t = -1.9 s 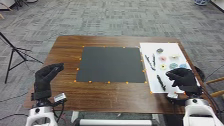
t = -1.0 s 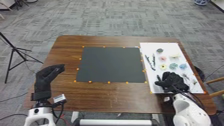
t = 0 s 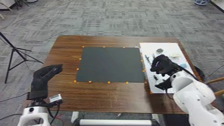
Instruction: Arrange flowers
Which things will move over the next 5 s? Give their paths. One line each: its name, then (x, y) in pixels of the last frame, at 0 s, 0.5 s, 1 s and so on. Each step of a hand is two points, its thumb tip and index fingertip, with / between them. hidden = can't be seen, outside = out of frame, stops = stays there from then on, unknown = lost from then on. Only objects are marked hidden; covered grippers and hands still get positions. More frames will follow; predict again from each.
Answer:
short leafy green sprig: (159, 83) (159, 83) (159, 83) (158, 83) (156, 83) (154, 82) (154, 82) (154, 82) (154, 82) (154, 81) (154, 80)
left hand: (62, 69)/(62, 65) (62, 69)/(63, 65) (64, 69)/(64, 65) (65, 70)/(65, 65) (65, 70)/(65, 65) (63, 70)/(64, 67) (51, 69)/(53, 65) (59, 72)/(61, 69) (63, 74)/(65, 71) (66, 75)/(67, 71) (66, 75)/(68, 71)
right hand: (151, 70)/(153, 67) (153, 77)/(161, 72) (156, 83)/(163, 77) (155, 86)/(161, 81) (154, 86)/(156, 81) (150, 70)/(154, 65) (143, 76)/(148, 71) (144, 82)/(150, 76) (146, 84)/(152, 78) (149, 82)/(154, 78) (149, 80)/(154, 76)

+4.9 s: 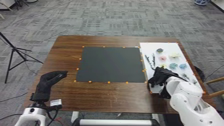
short leafy green sprig: (154, 81) (155, 74) (152, 68) (127, 71) (105, 73) (95, 74) (93, 74) stops
left hand: (66, 75)/(68, 71) (66, 75)/(68, 72) (64, 74)/(65, 72) (51, 72)/(51, 69) (49, 70)/(49, 66) (56, 66)/(56, 62) (60, 66)/(60, 62) (62, 67)/(62, 63) (65, 68)/(65, 64) (62, 69)/(61, 65) (59, 71)/(58, 66)
right hand: (148, 82)/(154, 77) (151, 74)/(155, 70) (148, 68)/(152, 65) (122, 70)/(125, 67) (102, 71)/(104, 67) (91, 72)/(92, 67) (88, 72)/(90, 66) (87, 72)/(91, 65) (87, 72)/(92, 65) (100, 59)/(105, 54) (156, 50)/(163, 47)

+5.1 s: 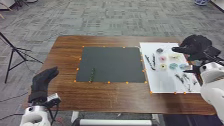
branched green sprig: (186, 82) (186, 82) (186, 82) (186, 82) (156, 72) (126, 63) (114, 66) (107, 71) (105, 72) stops
left hand: (58, 71)/(57, 67) (61, 73)/(60, 70) (61, 76)/(60, 72) (62, 77)/(61, 73) (60, 76)/(60, 73) (59, 76)/(59, 72) (61, 76)/(60, 72) (62, 77)/(62, 72) (64, 78)/(63, 74) (65, 78)/(65, 74) (66, 78)/(66, 74)
right hand: (172, 49)/(180, 46) (181, 67)/(190, 64) (183, 79)/(191, 75) (186, 83)/(190, 79) (156, 74)/(160, 70) (126, 64)/(129, 61) (114, 66)/(117, 63) (106, 71)/(109, 69) (105, 69)/(109, 66) (103, 64)/(108, 60) (101, 60)/(103, 58)

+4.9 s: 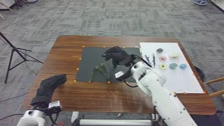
left hand: (66, 78)/(66, 74) (67, 78)/(67, 73) (68, 78)/(68, 74) (69, 78)/(69, 74) (69, 78)/(69, 74) (69, 79)/(69, 74) (70, 79)/(70, 75) (71, 79)/(71, 75) (72, 79)/(72, 75) (73, 79)/(73, 75) (74, 79)/(74, 75)
right hand: (102, 56)/(105, 53) (96, 80)/(95, 77) (96, 77)/(96, 73) (97, 74)/(97, 70) (119, 67)/(121, 63) (157, 58)/(161, 55) (163, 58)/(167, 54) (152, 61)/(157, 57) (146, 61)/(152, 56) (145, 57)/(149, 53) (143, 53)/(146, 50)

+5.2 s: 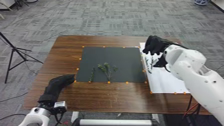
forked dark green sprig: (149, 65) (149, 64) (149, 63) (151, 60) (136, 62) (127, 70) (124, 73) (124, 73) stops
right hand: (143, 51)/(145, 49) (144, 58)/(146, 55) (145, 65)/(147, 61) (147, 61)/(149, 57) (132, 63)/(135, 59) (124, 69)/(126, 65) (119, 71)/(123, 67) (116, 72)/(120, 68) (113, 74)/(117, 70) (112, 76)/(114, 71) (115, 74)/(118, 69)

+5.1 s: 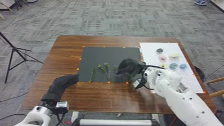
yellow flower with dark centre: (163, 67) hidden (163, 67) hidden hidden (137, 65) (104, 64) (82, 66) (82, 71) (79, 69) (77, 68)
left hand: (78, 79)/(79, 75) (78, 79)/(79, 75) (79, 79)/(79, 75) (75, 78)/(75, 74) (62, 76)/(61, 71) (49, 74)/(48, 70) (49, 75)/(47, 71) (48, 76)/(45, 72) (45, 78)/(43, 73) (42, 83)/(39, 78) (40, 86)/(37, 81)
right hand: (116, 73)/(118, 69) (133, 47)/(132, 40) (158, 62)/(158, 57) (161, 67)/(160, 64) (155, 66)/(154, 64) (135, 63)/(133, 61) (102, 62)/(99, 60) (80, 64)/(77, 62) (81, 70)/(77, 68) (79, 69)/(76, 66) (79, 69)/(76, 65)

